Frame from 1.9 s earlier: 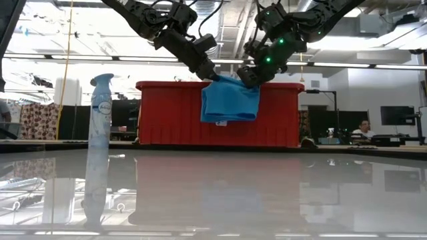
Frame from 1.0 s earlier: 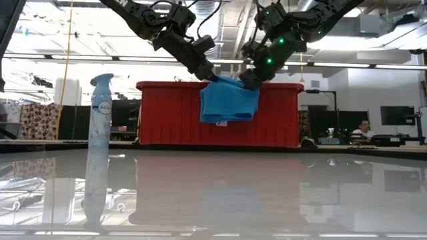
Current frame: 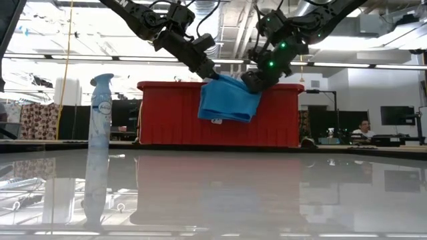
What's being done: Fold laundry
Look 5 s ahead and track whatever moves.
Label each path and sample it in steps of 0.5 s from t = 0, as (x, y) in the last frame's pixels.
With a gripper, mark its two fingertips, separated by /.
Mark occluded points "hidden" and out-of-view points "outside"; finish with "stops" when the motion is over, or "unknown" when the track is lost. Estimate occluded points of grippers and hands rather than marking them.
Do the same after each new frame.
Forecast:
blue cloth: (229, 100) (232, 109) (236, 118) (243, 126) (230, 127) (219, 131) (212, 135) (211, 132) (213, 125) (213, 131) (212, 117)
robot's left gripper: (217, 77)/(217, 77) (217, 84)/(217, 84) (226, 93)/(226, 93) (237, 103)/(237, 103) (213, 104)/(213, 104) (207, 112)/(207, 112) (205, 117)/(205, 117) (202, 107)/(202, 107) (204, 90)/(204, 90) (189, 112)/(189, 112) (207, 90)/(207, 90)
robot's right gripper: (253, 94)/(256, 92) (254, 90)/(254, 90) (255, 101)/(255, 101) (263, 118)/(263, 118) (252, 114)/(253, 114) (236, 121)/(237, 121) (235, 126)/(235, 126) (236, 121)/(237, 121) (233, 101)/(234, 101) (235, 114)/(235, 114) (227, 95)/(228, 95)

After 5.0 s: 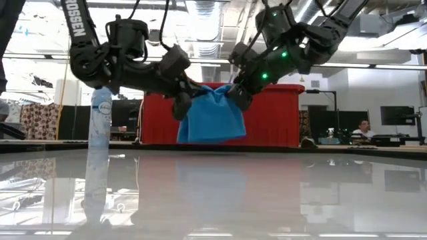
blue cloth: (212, 117) (218, 121) (213, 132) (213, 130) (212, 129) (211, 127) (218, 118) (217, 83) (195, 54) (171, 37) (176, 79)
robot's left gripper: (207, 90)/(207, 90) (208, 99)/(208, 99) (218, 105)/(218, 105) (206, 114)/(206, 114) (205, 113)/(205, 113) (203, 104)/(203, 104) (200, 101)/(200, 101) (184, 43)/(184, 43) outside outside (168, 23)/(168, 23)
robot's right gripper: (227, 95)/(228, 95) (230, 97)/(231, 97) (222, 120)/(222, 119) (229, 126)/(229, 125) (234, 113)/(235, 111) (232, 109)/(233, 108) (238, 98)/(239, 97) (257, 37)/(259, 37) outside outside (208, 30)/(209, 32)

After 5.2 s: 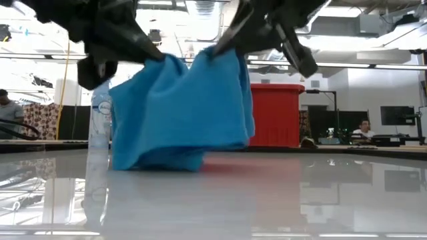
blue cloth: (184, 112) (163, 111) (165, 120) (166, 128) (166, 131) (161, 135) (161, 135) (161, 135) (162, 135) (165, 135) (163, 126)
robot's left gripper: (165, 58)/(165, 58) (141, 42)/(141, 42) (127, 7)/(127, 7) (166, 103)/(166, 103) (161, 136)/(161, 135) (172, 122)/(179, 112) (185, 73)/(186, 57) (174, 59)/(174, 41) (156, 59)/(158, 42) (151, 67)/(154, 50) (151, 70)/(154, 54)
robot's right gripper: (212, 59)/(213, 60) (228, 61)/(229, 63) (243, 49)/(245, 51) (228, 111)/(229, 112) (225, 126)/(231, 129) (202, 89)/(214, 104) (179, 80)/(187, 82) (152, 103)/(165, 100) (156, 109)/(167, 105) (165, 120)/(167, 119) (154, 81)/(154, 81)

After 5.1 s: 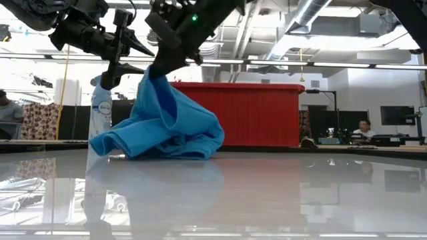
blue cloth: (162, 124) (157, 133) (155, 136) (155, 136) (155, 135) (156, 136) (158, 133) stops
robot's left gripper: (151, 71)/(155, 55) (139, 85)/(142, 71) (125, 103)/(122, 99) (132, 114)/(126, 116) (145, 113)/(140, 115) (144, 124)/(141, 125) (158, 107)/(158, 107) stops
robot's right gripper: (150, 79)/(150, 79) (152, 75)/(158, 79) (176, 46)/(181, 53) (181, 51)/(185, 57) (188, 56)/(192, 62) (187, 53)/(192, 60) (175, 57)/(177, 64) (159, 79)/(160, 75) (151, 133)/(150, 119) (152, 142)/(152, 127) (155, 138)/(155, 137)

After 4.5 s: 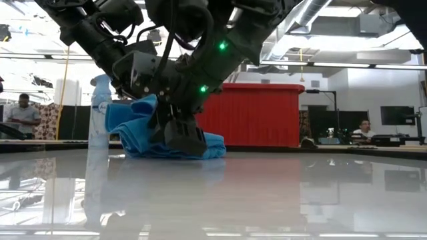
blue cloth: (159, 131) (159, 131) (159, 131) (163, 133) (165, 133) (168, 135) stops
robot's left gripper: (158, 107)/(158, 107) (158, 107)/(158, 107) (158, 108)/(159, 107) (157, 108)/(159, 107) (163, 103)/(165, 101) (164, 102)/(166, 100) (164, 102)/(166, 100) (163, 102)/(166, 99) (164, 102)/(166, 99) (164, 101)/(167, 98) (167, 99)/(170, 95)
robot's right gripper: (152, 142)/(152, 127) (155, 138)/(155, 137) (155, 150)/(155, 129) (161, 149)/(162, 126) (160, 148)/(162, 126) (162, 138)/(164, 129) (166, 136)/(166, 135) (121, 117)/(144, 134) (159, 129)/(174, 150) (157, 126)/(171, 146) (154, 123)/(168, 143)

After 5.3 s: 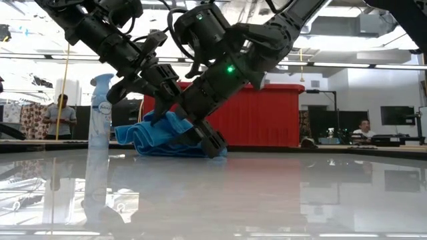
blue cloth: (168, 135) (168, 135) (168, 135) (168, 135) (168, 135) (170, 136) (173, 138) (175, 139) (178, 140) (176, 138) (167, 134)
robot's left gripper: (168, 98)/(171, 94) (166, 106)/(169, 102) (156, 112)/(158, 110) (147, 112)/(152, 109) (151, 117)/(160, 111) (162, 133)/(168, 128) (166, 132)/(167, 131) (166, 132)/(167, 131) (168, 130)/(168, 130) (172, 116)/(173, 116) (143, 109)/(144, 109)
robot's right gripper: (153, 124)/(167, 144) (147, 126)/(162, 146) (147, 126)/(161, 146) (146, 126)/(161, 146) (147, 126)/(162, 146) (143, 125)/(158, 146) (151, 133)/(165, 155) (167, 137)/(180, 156) (169, 147)/(170, 148) (166, 149)/(167, 149) (183, 151)/(184, 152)

